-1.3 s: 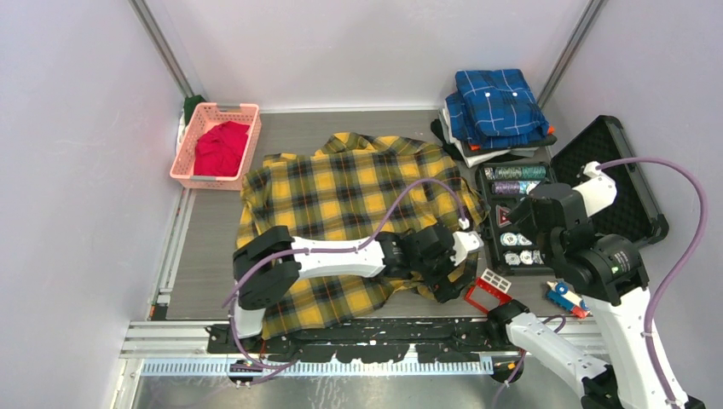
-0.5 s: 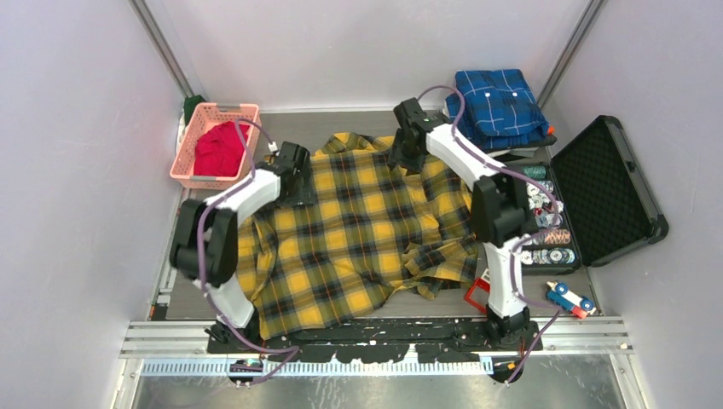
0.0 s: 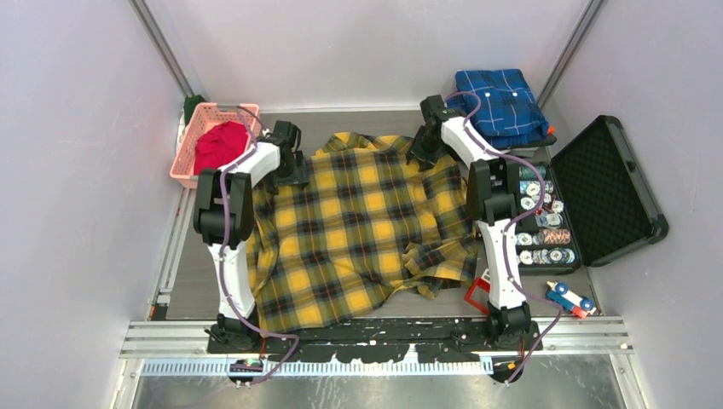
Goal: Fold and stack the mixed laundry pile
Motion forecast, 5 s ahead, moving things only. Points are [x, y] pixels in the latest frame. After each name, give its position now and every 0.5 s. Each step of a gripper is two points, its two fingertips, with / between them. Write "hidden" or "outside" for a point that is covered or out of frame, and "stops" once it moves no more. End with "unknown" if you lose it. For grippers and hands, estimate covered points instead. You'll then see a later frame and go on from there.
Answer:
yellow plaid shirt: [351, 227] [352, 214] [352, 202] [352, 189] stops
robot's left gripper: [279, 192]/[301, 187] [286, 166]/[308, 161] [289, 148]/[310, 142] [297, 135]/[326, 132] [418, 198]/[438, 222] [446, 229]/[453, 244] [441, 234]/[441, 235] [321, 213]/[351, 211] [335, 200]/[364, 203] [379, 205]/[405, 222] [410, 203]/[434, 221]
robot's right gripper: [408, 166]/[418, 171] [409, 150]/[418, 156] [403, 133]/[414, 140] [389, 105]/[409, 111] [477, 141]/[501, 152] [499, 172]/[523, 184] [505, 168]/[530, 181] [492, 172]/[515, 184] [466, 199]/[486, 206] [482, 204]/[503, 214] [480, 213]/[500, 222]

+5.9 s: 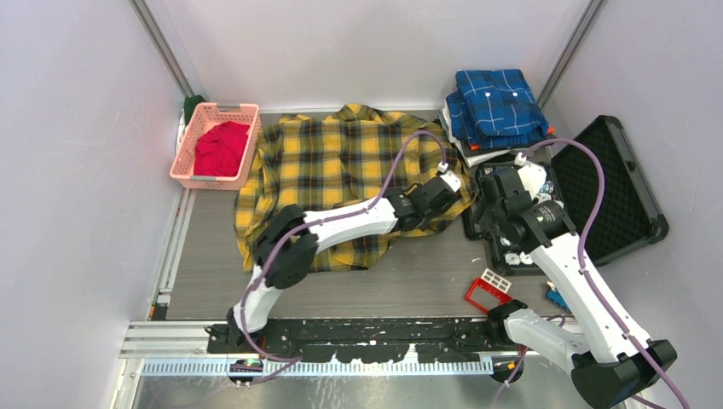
yellow plaid shirt: [348, 188] [359, 200] [365, 211] [360, 212] [360, 212] [357, 208] [352, 200] [350, 198] [351, 196] [351, 193] [350, 188]
robot's left gripper: [419, 214]/[419, 214] [474, 254]/[474, 255] [528, 400]/[527, 401] outside [475, 404]/[474, 405] [435, 280]/[436, 281] [364, 182]/[365, 183] [325, 173]/[326, 173] [328, 169]/[329, 170] [330, 118]/[330, 118] [362, 70]/[362, 70]
robot's right gripper: [482, 215]/[503, 225] [514, 176]/[537, 192] [558, 164]/[582, 183] [433, 221]/[442, 224] [422, 238]/[425, 239] [455, 247]/[459, 248] [455, 231]/[474, 240] [429, 219]/[434, 221] [451, 243]/[454, 244] [464, 254]/[468, 256] [470, 225]/[478, 230]

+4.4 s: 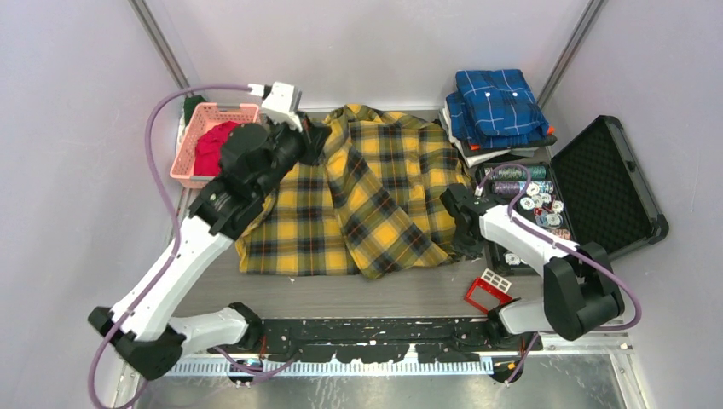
robot's left gripper: [328, 126]/[329, 126] [357, 75]/[358, 75] [374, 32]/[374, 32] [359, 82]/[381, 79] [289, 149]/[322, 145] [252, 230]/[285, 220] [235, 246]/[263, 229] [270, 223]/[294, 218] [278, 212]/[282, 212] [243, 210]/[247, 209] [226, 210]/[258, 197]
robot's right gripper: [463, 256]/[467, 257] [469, 227]/[477, 231] [471, 222]/[479, 226] [450, 218]/[470, 227] [443, 229]/[462, 240] [447, 230]/[448, 231] [472, 230]/[472, 230] [472, 244]/[472, 244] [471, 244]/[471, 244] [471, 245]/[471, 245] [465, 242]/[476, 250]

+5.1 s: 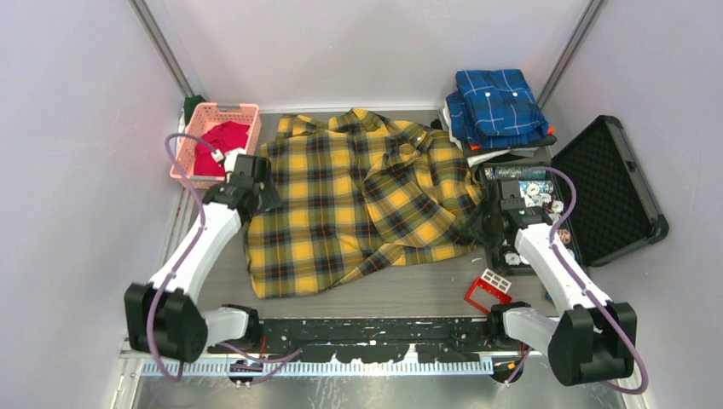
yellow plaid shirt: [356, 200] [356, 200] [356, 200] [356, 200] [357, 196] [361, 187] stops
robot's left gripper: [235, 215]/[267, 202] [251, 254]/[281, 239] [260, 265]/[288, 250] [262, 268]/[289, 252] [258, 271]/[285, 255] [258, 270]/[285, 255] [256, 261]/[285, 246] [261, 274]/[286, 260] [263, 271]/[289, 258] [284, 268]/[307, 262] [292, 269]/[298, 267]
robot's right gripper: [463, 232]/[477, 243] [414, 185]/[430, 191] [389, 170]/[405, 177] [394, 164]/[401, 168] [405, 118]/[405, 118] [451, 66]/[451, 66] [446, 86]/[446, 86] [461, 83]/[461, 83] stops

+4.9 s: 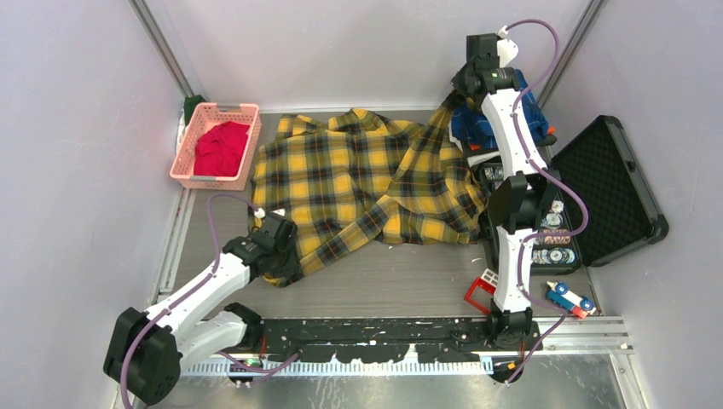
robot's left gripper: [292, 270]/[300, 268] [286, 261]/[287, 261] [277, 229]/[278, 229] [276, 213]/[277, 213] [280, 193]/[280, 193] [250, 188]/[284, 186] [236, 249]/[258, 229] [243, 242]/[254, 225] [234, 234]/[235, 233] stops
robot's right gripper: [460, 85]/[460, 85] [460, 90]/[460, 90] [467, 78]/[467, 78] [447, 82]/[447, 82] [433, 95]/[433, 95] [430, 99]/[450, 106] [456, 204]/[474, 215] [453, 225]/[468, 234] [451, 227]/[471, 237] [440, 225]/[453, 228] [438, 216]/[457, 221]

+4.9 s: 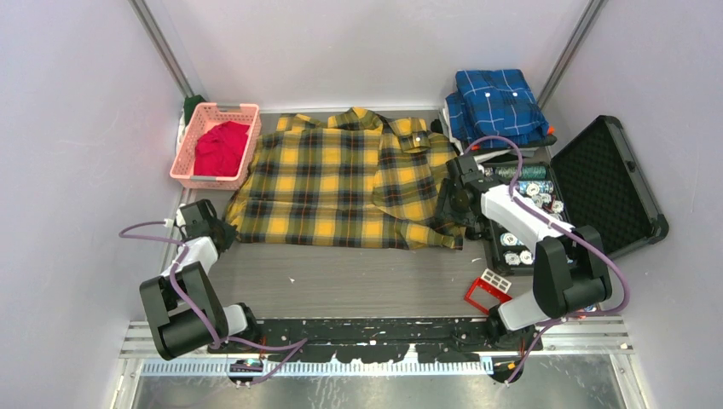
robot's left gripper: [233, 234]/[233, 233] [233, 234]/[233, 234] [232, 234]/[232, 233] [232, 234]/[233, 234] [232, 234]/[232, 233] [232, 234]/[233, 233] [233, 235]/[233, 234] [233, 235]/[233, 234] [231, 234]/[232, 234] [233, 240]/[233, 239] [223, 266]/[229, 250]
robot's right gripper: [438, 219]/[456, 224] [442, 219]/[451, 221] [450, 210]/[450, 210] [452, 188]/[452, 188] [452, 181]/[469, 188] [457, 234]/[468, 241] [455, 226]/[467, 232] [458, 223]/[458, 223] [476, 194]/[476, 194] [485, 222]/[485, 222] [485, 250]/[490, 255]

